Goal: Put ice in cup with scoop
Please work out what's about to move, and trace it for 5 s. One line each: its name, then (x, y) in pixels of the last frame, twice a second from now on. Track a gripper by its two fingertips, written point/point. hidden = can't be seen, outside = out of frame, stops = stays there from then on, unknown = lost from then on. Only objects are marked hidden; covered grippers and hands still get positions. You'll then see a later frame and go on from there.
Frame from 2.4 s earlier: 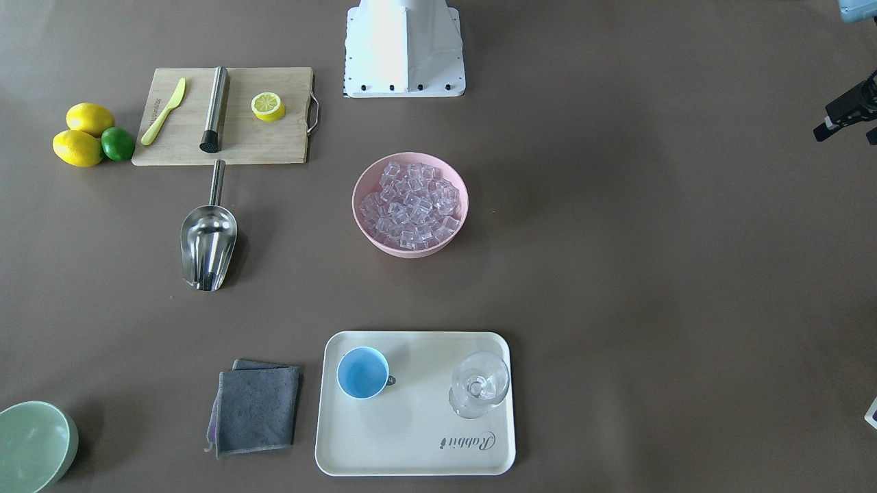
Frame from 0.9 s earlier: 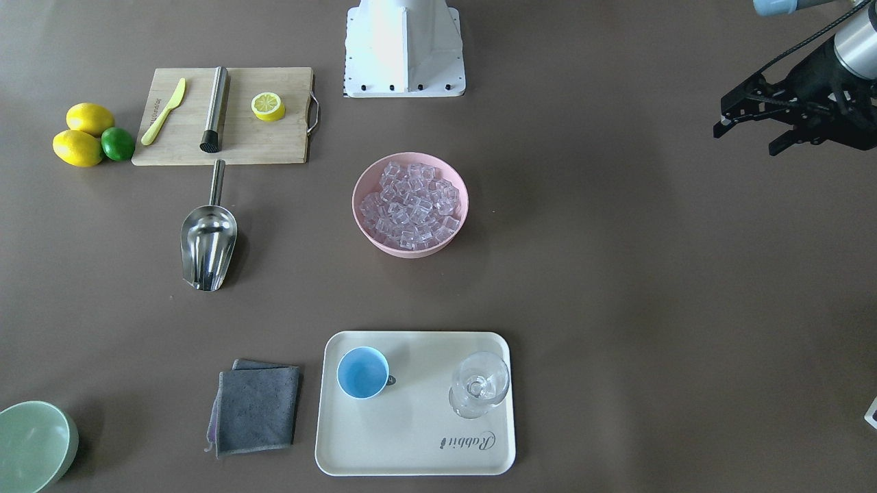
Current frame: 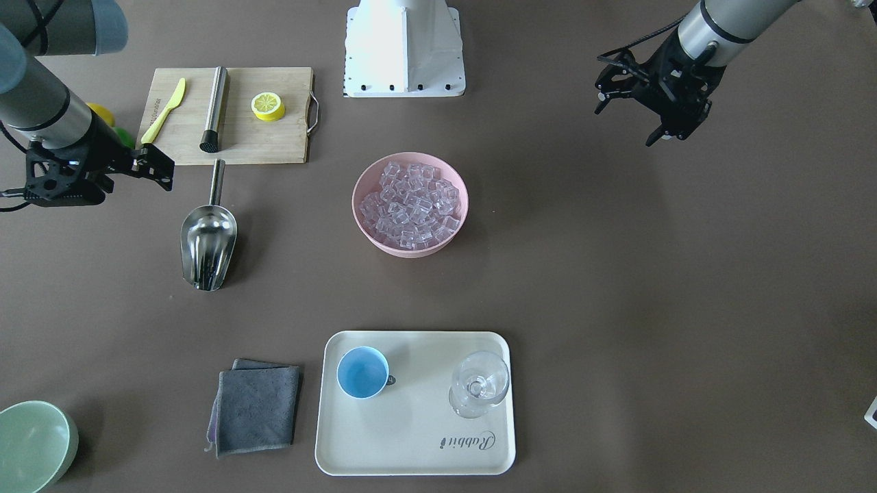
metal scoop: (210, 236) (210, 236) (210, 236) (210, 236) (210, 236) (209, 234) (207, 226) (189, 220) (169, 215) (168, 208) (195, 198)
robot's left gripper: (647, 141)/(601, 113) (594, 139)/(552, 106) (546, 148)/(511, 115) (513, 151)/(483, 117) (487, 144)/(461, 110) (488, 155)/(463, 123) (491, 171)/(464, 140) (487, 189)/(461, 159) (491, 203)/(463, 173) (491, 211)/(467, 181) (485, 215)/(463, 184)
robot's right gripper: (167, 187)/(113, 189) (237, 177)/(187, 179) (242, 179)/(194, 180) (239, 181)/(194, 180) (240, 185)/(202, 185) (230, 186)/(216, 185) (228, 177)/(218, 177) (193, 168)/(180, 169) (156, 173)/(142, 176) (144, 150)/(131, 155) (159, 136)/(146, 142)

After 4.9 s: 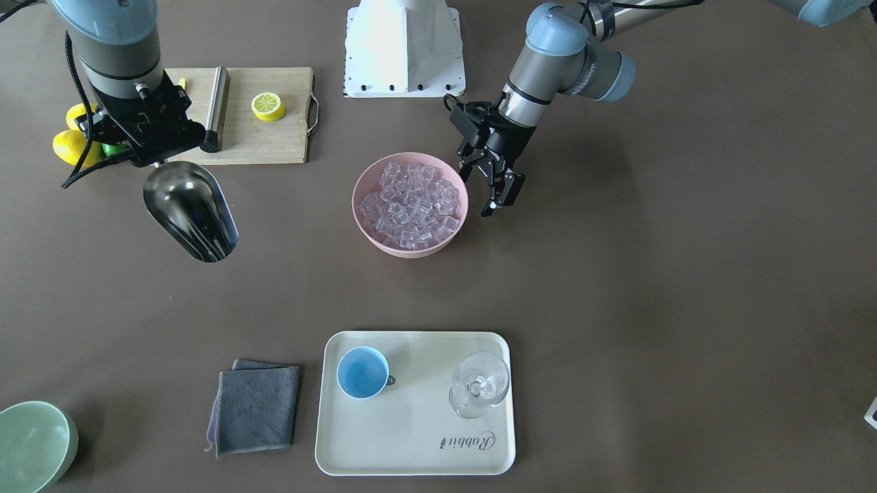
metal scoop: (184, 200) (252, 186) (287, 171) (321, 156) (354, 141) (359, 158) (364, 175) (366, 178) (368, 180) stops
robot's right gripper: (153, 139)/(139, 144) (208, 122)/(196, 128) (270, 93)/(260, 100) (291, 75)/(284, 84) (297, 89)/(291, 99) (296, 112)/(291, 122) (303, 132)/(298, 142) (314, 145)/(310, 155) (310, 148)/(306, 158) (301, 154)/(298, 164) (304, 165)/(302, 174)

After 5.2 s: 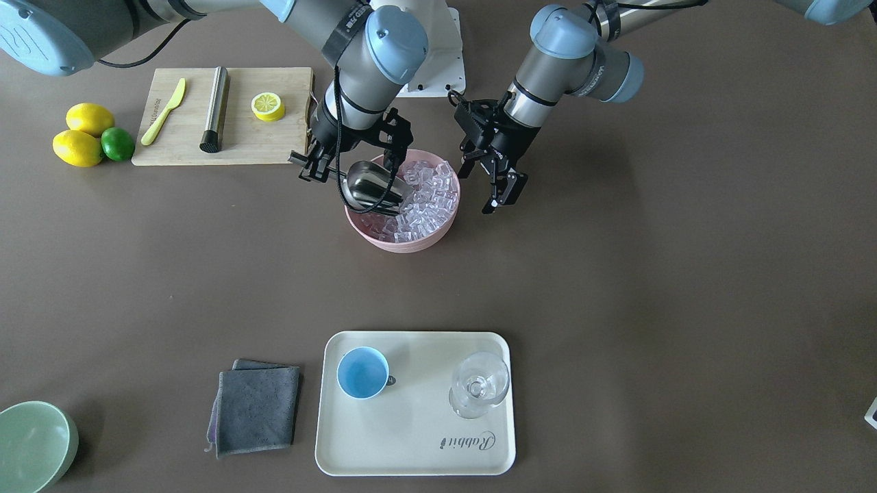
metal scoop: (367, 186) (371, 188) (374, 190) (375, 190) (377, 190) (381, 187) (384, 183) (388, 179) (391, 176) stops
pink bowl of ice: (403, 200) (404, 199) (404, 199) (406, 196) (407, 193) (407, 189) (408, 186) (409, 182) (415, 184) stops
clear ice cubes: (414, 201) (416, 199) (418, 197) (419, 195) (419, 192) (421, 186) (423, 181) (425, 176) stops
robot's left gripper: (487, 211)/(465, 179) (486, 211)/(464, 178) (486, 211)/(464, 178) (486, 211)/(464, 178) (486, 210)/(464, 178) (488, 210)/(465, 178) (492, 208)/(469, 175) (502, 208)/(478, 173) (508, 207)/(483, 172) (508, 206)/(484, 171) (508, 200)/(484, 164)
robot's right gripper: (307, 168)/(305, 177) (309, 179)/(307, 189) (314, 187)/(313, 196) (321, 189)/(321, 198) (316, 196)/(317, 205) (324, 198)/(324, 207) (329, 194)/(331, 203) (330, 194)/(332, 203) (330, 194)/(332, 203) (334, 196)/(336, 205) (337, 197)/(339, 206)

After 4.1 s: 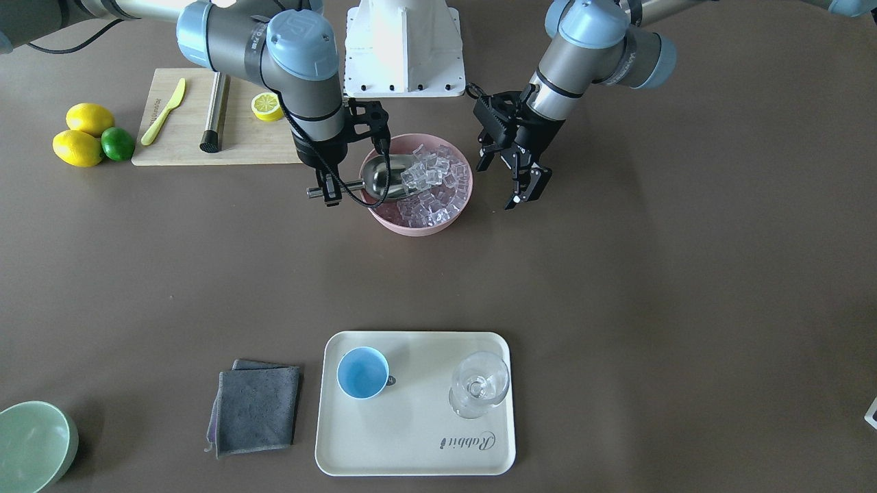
metal scoop: (392, 175) (394, 175) (396, 175) (395, 187) (387, 209) (365, 240) (316, 278) (291, 306) (282, 329) (304, 329) (316, 322)
clear ice cubes: (428, 171) (427, 171) (426, 170) (419, 183) (404, 211) (377, 248) (324, 288) (298, 316) (288, 337) (310, 336) (322, 331)
robot's left gripper: (508, 207)/(483, 172) (508, 206)/(484, 170) (508, 199)/(484, 163) (506, 193)/(484, 156) (525, 193)/(501, 155) (578, 197)/(545, 162) (615, 202)/(578, 169) (632, 209)/(594, 176) (680, 214)/(634, 183) (769, 210)/(717, 185) (848, 198)/(796, 183)
robot's right gripper: (331, 194)/(333, 204) (334, 197)/(336, 206) (337, 198)/(340, 207) (336, 202)/(337, 211) (332, 209)/(329, 219) (321, 220)/(313, 229) (291, 235)/(279, 241) (267, 240)/(254, 245) (279, 255)/(266, 258) (298, 253)/(284, 257) (297, 235)/(284, 239)

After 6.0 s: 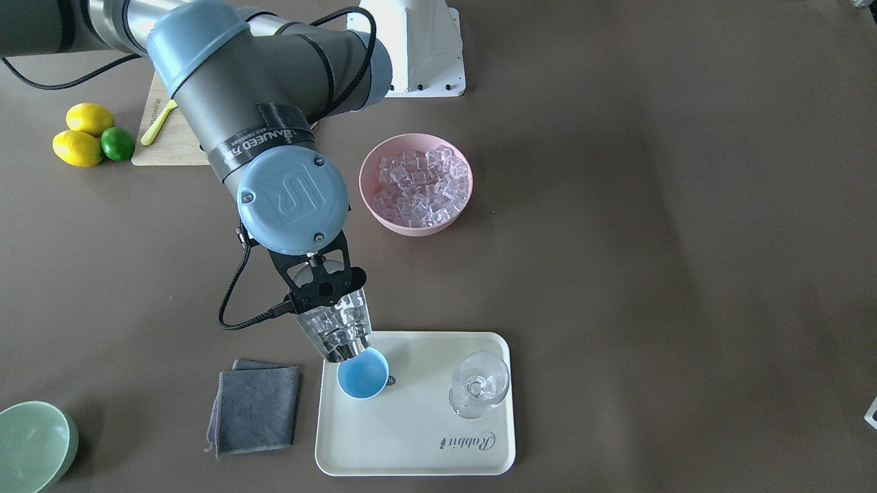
metal scoop: (330, 304) (329, 297) (327, 292) (326, 290) (321, 288) (302, 279) (283, 269) (230, 253) (173, 235) (134, 222) (157, 224)
clear ice cubes: (336, 319) (337, 321) (350, 346) (363, 373) (366, 381) stops
robot's right gripper: (302, 220)/(289, 225) (301, 214)/(287, 219) (300, 209)/(286, 214) (299, 208)/(286, 213) (298, 208)/(284, 213) (292, 209)/(279, 213) (263, 195)/(250, 200) (201, 157)/(188, 161) (163, 151)/(149, 153) (155, 151)/(141, 150) (178, 153)/(165, 153)

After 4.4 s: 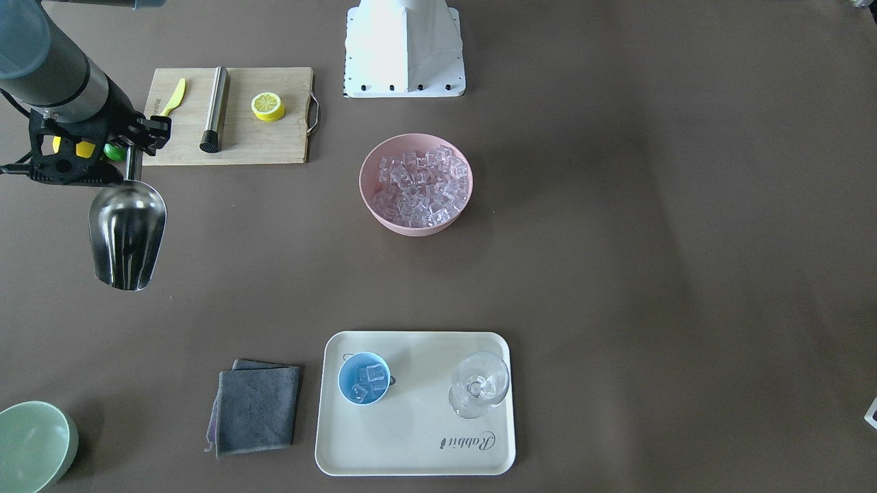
metal scoop: (129, 222) (152, 223) (174, 225) (192, 228) (199, 233) stops
robot's right gripper: (153, 150)/(139, 149) (170, 155)/(156, 154) (199, 157)/(187, 157) (212, 176)/(201, 175) (217, 180)/(206, 180) (227, 183)/(199, 183) (237, 181)/(189, 180) (200, 189)/(148, 189) (82, 189)/(21, 190) outside outside

